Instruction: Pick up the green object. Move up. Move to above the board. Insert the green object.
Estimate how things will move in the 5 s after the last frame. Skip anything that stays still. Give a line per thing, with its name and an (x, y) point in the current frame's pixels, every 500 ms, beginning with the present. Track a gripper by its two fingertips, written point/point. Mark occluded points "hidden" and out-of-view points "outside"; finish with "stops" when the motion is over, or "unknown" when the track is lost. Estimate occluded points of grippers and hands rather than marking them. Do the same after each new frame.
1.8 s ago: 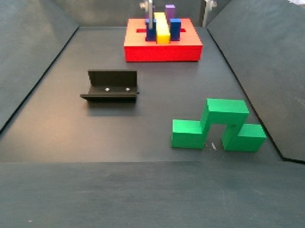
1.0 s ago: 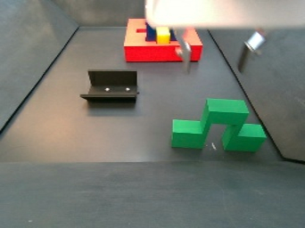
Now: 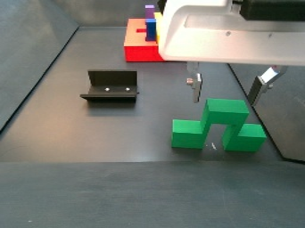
green arch-shaped block: (219, 126) (219, 126) (219, 126) (220, 126) (222, 127) (225, 127) (225, 126) (237, 98) (252, 64) (268, 30) hidden
gripper: (195, 98)/(248, 101) (195, 105)/(247, 110) (196, 110)/(246, 115) (197, 116)/(246, 120) (198, 119)/(247, 123) (212, 119)/(234, 121) (215, 120)/(237, 122) (216, 119)/(238, 120) (223, 100)/(247, 102) (250, 28)/(283, 30) outside

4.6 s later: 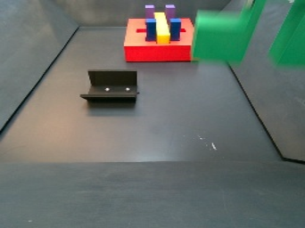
green arch-shaped block: (271, 23) hidden hidden hidden hidden hidden (157, 1) (159, 4) (161, 9) (161, 13) (161, 15)
gripper: (260, 2)/(297, 4) outside outside outside outside outside outside outside outside (155, 4)/(167, 4) (154, 6)/(166, 6)

